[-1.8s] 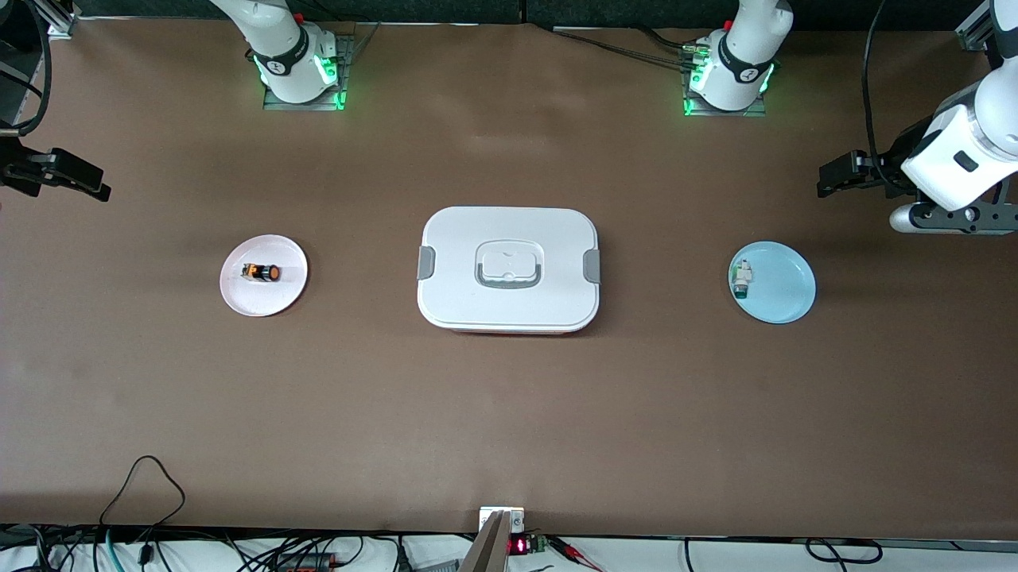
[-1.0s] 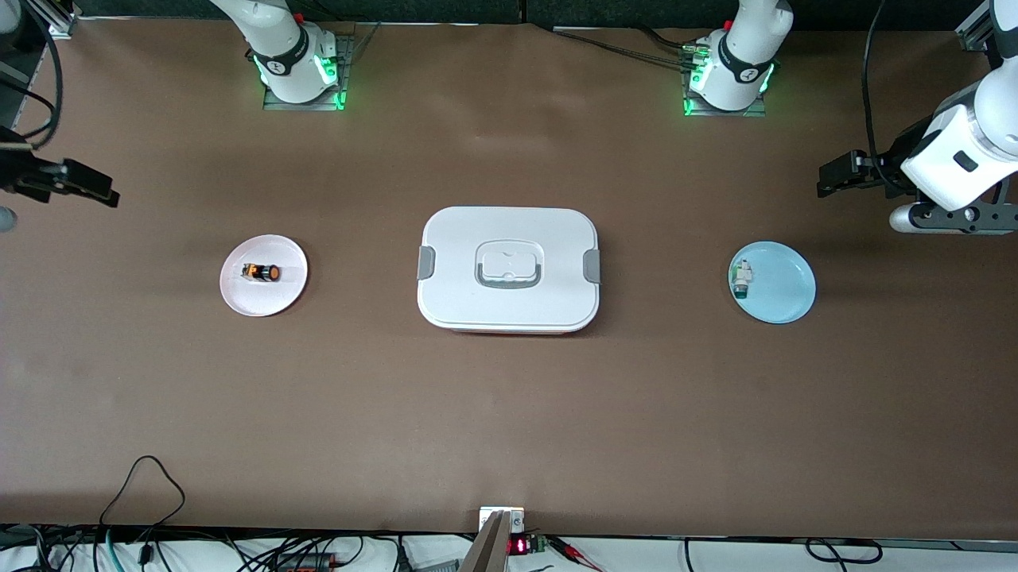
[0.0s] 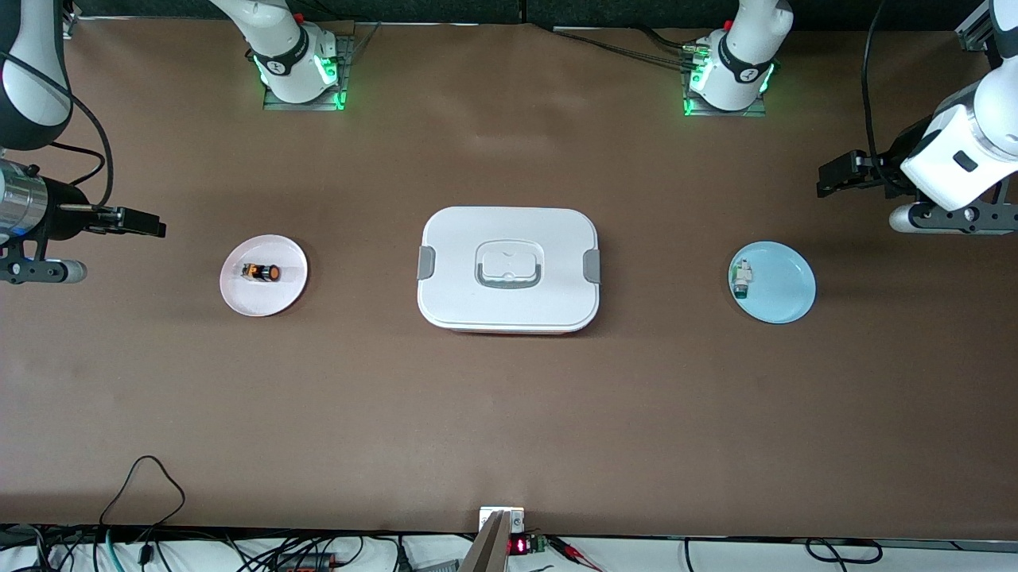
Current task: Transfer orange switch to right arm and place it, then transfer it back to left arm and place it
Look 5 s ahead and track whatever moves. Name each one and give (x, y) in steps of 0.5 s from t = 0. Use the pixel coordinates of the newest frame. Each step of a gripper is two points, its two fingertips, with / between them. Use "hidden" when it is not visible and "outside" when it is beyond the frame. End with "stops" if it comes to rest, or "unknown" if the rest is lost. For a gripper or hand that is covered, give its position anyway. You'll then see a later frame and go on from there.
orange switch: (261, 272) (261, 272) (261, 272) (261, 272) (261, 272) (261, 272) (261, 272) (261, 272) (257, 270) (238, 264) (233, 264)
robot's right gripper: (107, 227)/(161, 231) (125, 243)/(177, 246) (158, 277)/(205, 280) (205, 287)/(247, 290) (227, 277)/(267, 279) (236, 273)/(275, 275) (241, 271)/(279, 273) (248, 273)/(277, 272) (242, 284)/(273, 279) (212, 280)/(249, 268) (211, 279)/(247, 256)

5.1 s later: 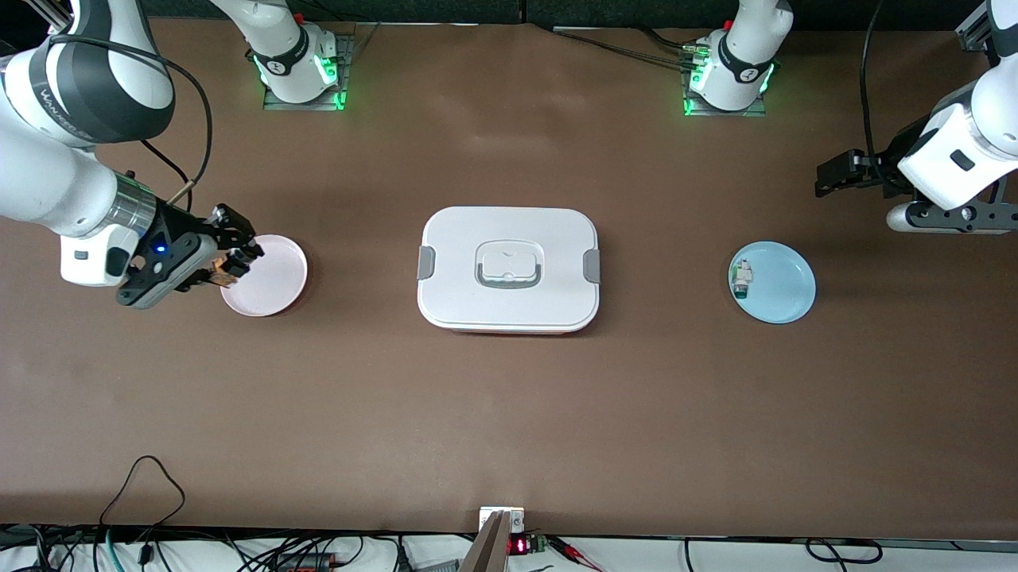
orange switch: (232, 264) (275, 264) (318, 265) (367, 254) (420, 241) (471, 234) (528, 232) (559, 230) (567, 230) stops
robot's left gripper: (818, 191)/(880, 192) (818, 191)/(880, 192) (818, 191)/(880, 192) (817, 190)/(880, 192) (817, 190)/(879, 191) (742, 145)/(794, 156) (654, 172)/(681, 177) (631, 224)/(638, 227) (612, 238)/(614, 237) (584, 241)/(585, 236) (564, 242)/(567, 236)
robot's right gripper: (223, 280)/(256, 254) (272, 296)/(294, 257) (329, 305)/(342, 260) (381, 278)/(385, 231) (435, 264)/(434, 216) (483, 257)/(483, 207) (543, 259)/(547, 211) (575, 254)/(580, 205) stops

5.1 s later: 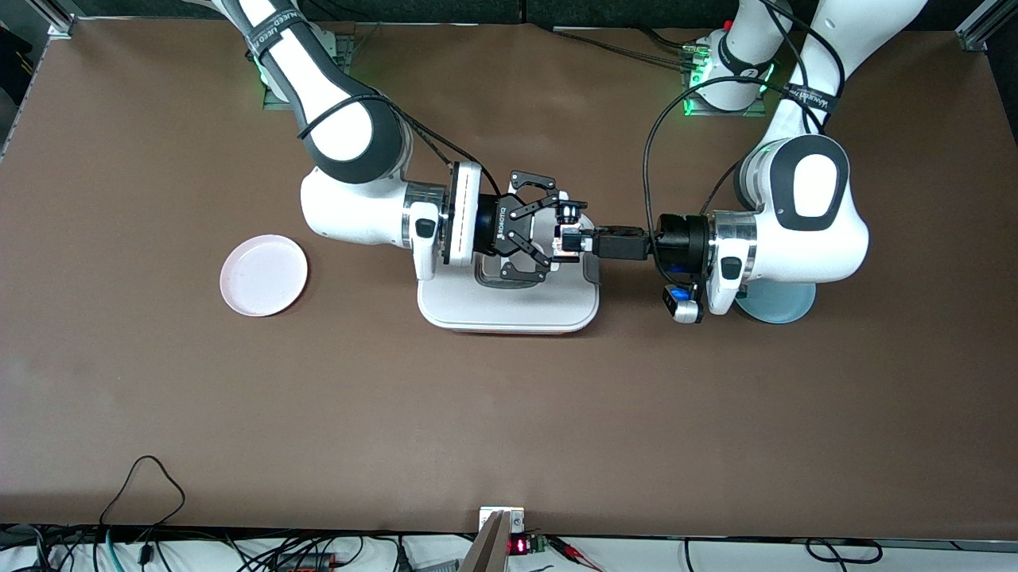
orange switch: (568, 230) (568, 230) (568, 230) (569, 231) (578, 226) (627, 206) (671, 211) hidden hidden hidden hidden
robot's left gripper: (562, 242)/(565, 237) (559, 241)/(561, 239) (559, 241)/(561, 238) (559, 241)/(561, 238) (568, 226)/(575, 227) (615, 194)/(625, 204) (692, 215)/(700, 230) (762, 233)/(766, 250) (774, 259)/(778, 275) (783, 265)/(786, 280) (774, 269)/(777, 284)
robot's right gripper: (580, 258)/(585, 209) (580, 258)/(586, 209) (579, 261)/(586, 204) (574, 267)/(583, 202) (513, 308)/(526, 248) (417, 343)/(436, 292) (306, 333)/(326, 287) (278, 311)/(309, 289) (212, 252)/(259, 244) (126, 217)/(188, 215) (39, 218)/(105, 227)

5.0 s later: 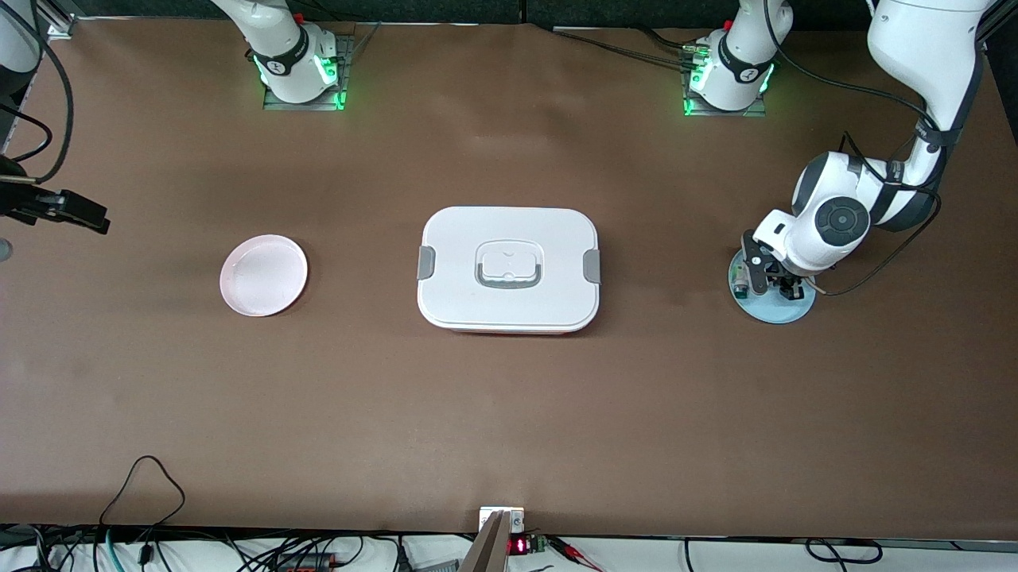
robot's left gripper: (774, 270)/(777, 284) (777, 276)/(780, 290) (777, 279)/(781, 292) (773, 265)/(783, 299) (784, 267)/(798, 305) (788, 251)/(812, 289) (802, 250)/(835, 286) (825, 241)/(868, 277) (821, 217)/(877, 239) (826, 174)/(891, 185) (823, 174)/(887, 186)
robot's right gripper: (38, 218)/(103, 227) (32, 208)/(95, 218) (44, 191)/(107, 198) (33, 192)/(97, 198) (44, 191)/(109, 196) stops

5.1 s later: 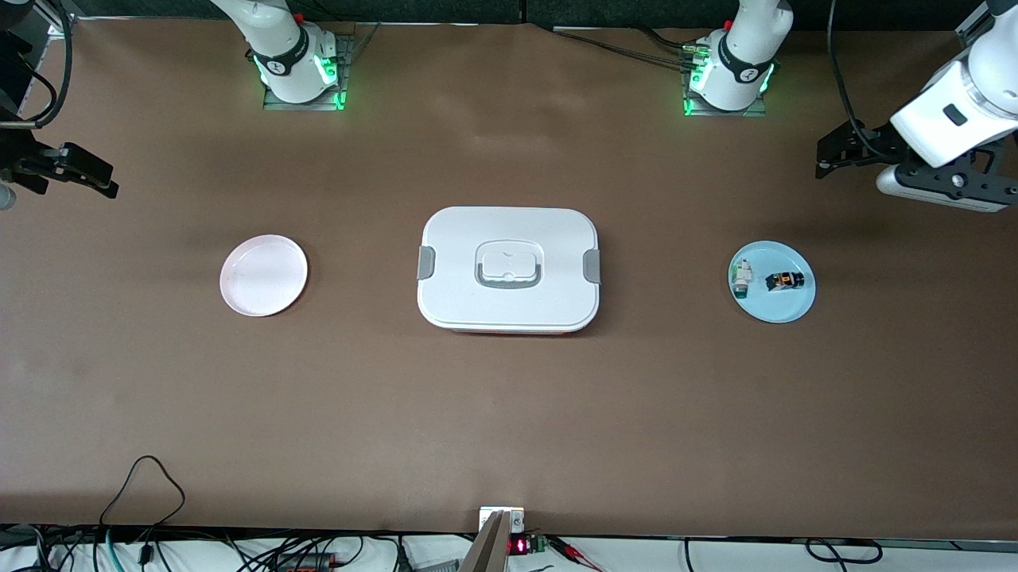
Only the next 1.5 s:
robot's left gripper: (819, 174)/(883, 186) (831, 183)/(896, 197) (846, 187)/(912, 196) (843, 188)/(909, 196)

